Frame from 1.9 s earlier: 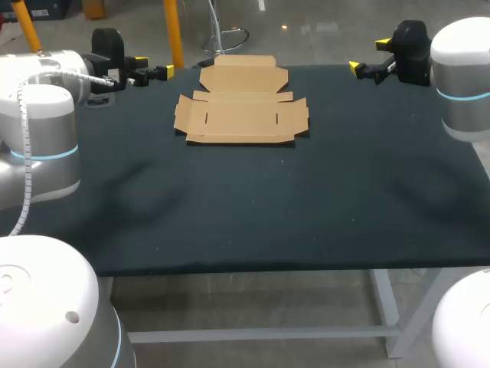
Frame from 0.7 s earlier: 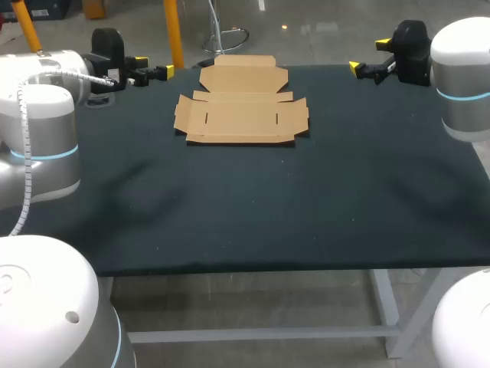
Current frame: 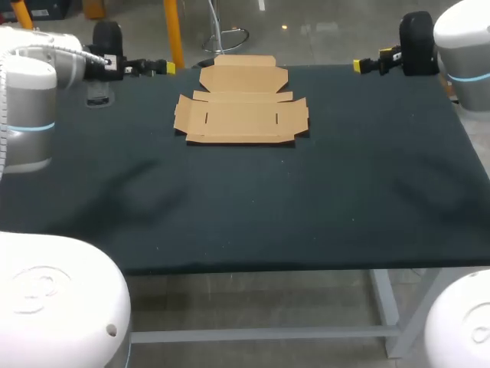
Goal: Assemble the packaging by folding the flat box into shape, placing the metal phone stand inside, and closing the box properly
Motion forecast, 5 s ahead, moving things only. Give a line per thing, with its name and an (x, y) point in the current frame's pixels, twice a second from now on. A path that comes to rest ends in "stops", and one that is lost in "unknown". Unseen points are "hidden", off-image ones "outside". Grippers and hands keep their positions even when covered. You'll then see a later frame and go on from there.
flat cardboard box: (241, 103) (241, 103) (241, 103) (241, 103) (241, 103) (241, 103) (241, 103) (241, 103) (241, 105) (240, 117) (239, 129)
robot's left gripper: (157, 69) (158, 77) (158, 79) (162, 81) (155, 85) (149, 91) stops
robot's right gripper: (373, 60) (370, 75) (373, 74) (363, 85) (347, 96) (334, 103) (322, 114) (312, 119) (306, 122) (306, 127) (308, 139)

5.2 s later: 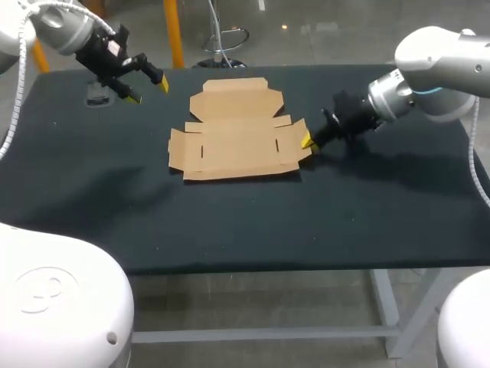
flat cardboard box: (238, 133) (238, 134) (239, 135) (238, 135) (240, 146) (240, 157) (241, 163) (242, 169) stops
robot's right gripper: (308, 145) (319, 144) (315, 135) (307, 134) (310, 142) (311, 154) (314, 162) (315, 168) (326, 153) (354, 113) (356, 107)

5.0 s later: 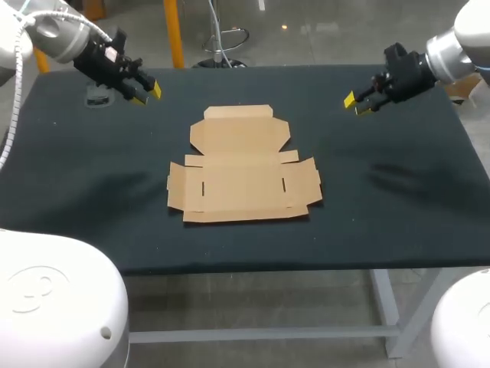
robot's left gripper: (148, 95) (148, 114) (150, 117) (153, 125) (160, 141) (163, 148) (166, 154) (170, 159) (173, 153) stops
robot's right gripper: (356, 107) (346, 113) (344, 114) (333, 119) (318, 131) (310, 138) (309, 148) (309, 152) (307, 152) (305, 152) (303, 154)

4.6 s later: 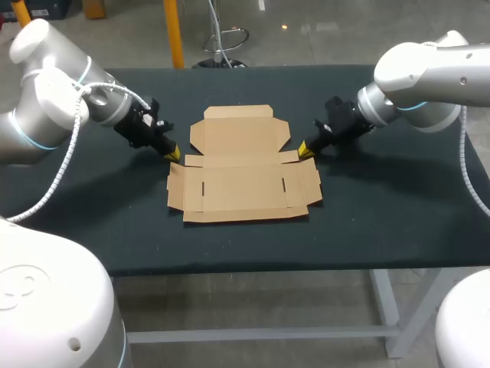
robot's left gripper: (174, 154) (175, 156) (179, 156) (180, 156) (185, 156) (189, 155) (193, 155) (197, 155) (200, 155) (205, 154) (207, 155)
robot's right gripper: (305, 153) (302, 155) (300, 155) (298, 154) (296, 153) (294, 151) (291, 150) (290, 150) (288, 150) (285, 150) (282, 152)

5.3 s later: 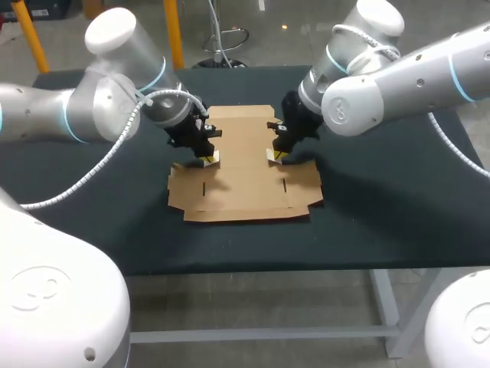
robot's left gripper: (209, 156) (210, 160) (207, 156) (199, 150) (189, 148) (174, 159) (165, 185) (159, 208) (160, 216) (162, 218) (167, 225)
robot's right gripper: (279, 154) (278, 159) (279, 153) (296, 147) (307, 139) (325, 147) (336, 169) (339, 193) (339, 207) (338, 207) (326, 215)

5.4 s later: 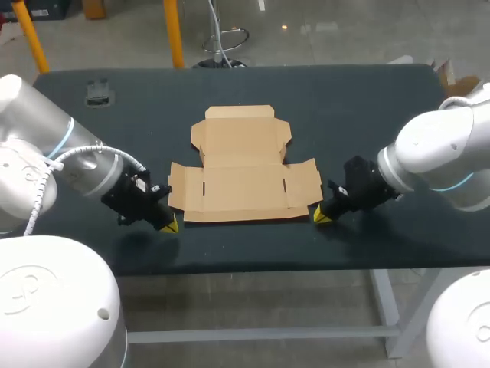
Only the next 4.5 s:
robot's left gripper: (171, 227) (172, 228) (172, 230) (174, 225) (180, 221) (183, 216) (188, 214) (190, 212) (197, 210) (202, 213)
robot's right gripper: (321, 219) (314, 216) (312, 213) (311, 214) (309, 214) (308, 212) (305, 209) (298, 205) (294, 205) (289, 206)

